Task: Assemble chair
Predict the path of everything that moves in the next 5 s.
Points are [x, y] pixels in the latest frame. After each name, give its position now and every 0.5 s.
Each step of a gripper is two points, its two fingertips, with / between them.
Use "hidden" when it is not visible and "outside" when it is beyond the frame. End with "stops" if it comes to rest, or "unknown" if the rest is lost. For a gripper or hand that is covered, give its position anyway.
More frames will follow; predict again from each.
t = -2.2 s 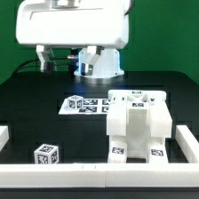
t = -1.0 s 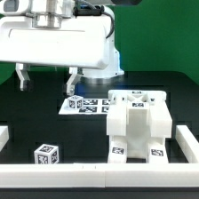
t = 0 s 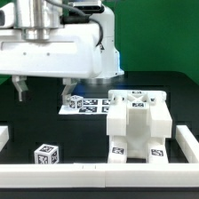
white tagged cube nut: [46, 156] [46, 156] [46, 156] [45, 156] [44, 155] [36, 154] [37, 123] [37, 118] [38, 108] [48, 112] [52, 114]
gripper: [27, 102]/[59, 105] [25, 119]/[55, 123] [29, 134]/[58, 141] [29, 139]/[59, 146] [22, 149]/[52, 156] [29, 151]/[42, 154] [29, 123]/[41, 125] [32, 120]/[44, 122] [30, 105]/[43, 106] [39, 109]/[50, 110] [45, 111]/[56, 113]

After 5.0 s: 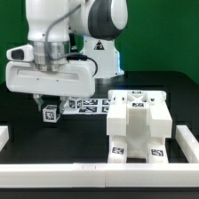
white tagged cube nut: [52, 114] [53, 114] [51, 114] [51, 114] [51, 114] [51, 114] [51, 114] [51, 114] [52, 112] [55, 101] [60, 88]
gripper: [45, 111]/[56, 113] [43, 112]/[55, 113] [37, 111]/[63, 112] [36, 111]/[63, 111] [45, 109]/[71, 111] [30, 103]/[56, 103] [36, 108]/[61, 109] [42, 110]/[66, 111] [48, 110]/[59, 111] [53, 96]/[64, 96] [60, 82]/[70, 84]

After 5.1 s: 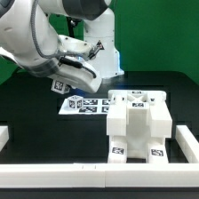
white tagged cube nut: [61, 86] [67, 74] [74, 63] [86, 53] [118, 49] [146, 57] [151, 67] [153, 74] [159, 86] [160, 93] [159, 93]
gripper: [60, 82]/[71, 85] [69, 68]/[79, 72] [68, 65]/[80, 67] [77, 58]/[90, 58] [113, 58]/[129, 56] [133, 61]/[149, 60] [141, 78]/[158, 77] [142, 83]/[158, 83] [151, 94]/[167, 94] [150, 101]/[166, 101] [150, 101]/[166, 102]

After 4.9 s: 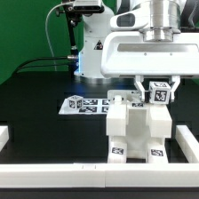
gripper: [150, 101]/[166, 102] [141, 102]/[173, 102] [141, 92]/[178, 92] [138, 87]/[177, 86] [138, 95]/[177, 95] [150, 95]/[166, 96] [151, 94]/[165, 97] [154, 94]/[165, 98] [151, 93]/[170, 101] [142, 94]/[177, 99] [146, 96]/[184, 95]

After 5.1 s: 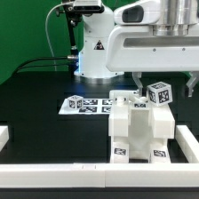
white tagged cube nut: [160, 94] [164, 94] [166, 94] [166, 94] [166, 95] [166, 95] [166, 95] [166, 95] [166, 94] [166, 95] [167, 95]
white chair assembly: [141, 127] [143, 127] [146, 127] [147, 127] [148, 127] [148, 127] [147, 127] [146, 127] [148, 127] stops
gripper: [146, 96]/[184, 96] [156, 96]/[173, 97] [160, 95]/[174, 98] [161, 95]/[173, 99] [149, 95]/[185, 99] [149, 97]/[187, 97] [149, 101]/[183, 98] [158, 100]/[174, 100] [159, 98]/[173, 100] [161, 99]/[172, 102] [157, 97]/[194, 100]

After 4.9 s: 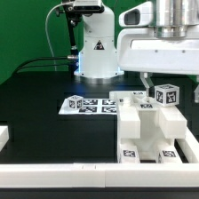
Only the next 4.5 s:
white tagged cube nut: [167, 95] [168, 95] [168, 95] [173, 96] [174, 96] [175, 96] [177, 95] [177, 96] stops
white chair assembly: [149, 127] [149, 127] [149, 127] [153, 127] [155, 127] [157, 127] [159, 127] stops
gripper: [158, 97]/[190, 101] [154, 98]/[193, 99] [154, 101]/[188, 99] [165, 100]/[180, 100] [168, 99]/[183, 101] [171, 99]/[183, 102] [173, 99]/[183, 102] [161, 99]/[197, 102] [159, 100]/[197, 100] [167, 99]/[190, 101]

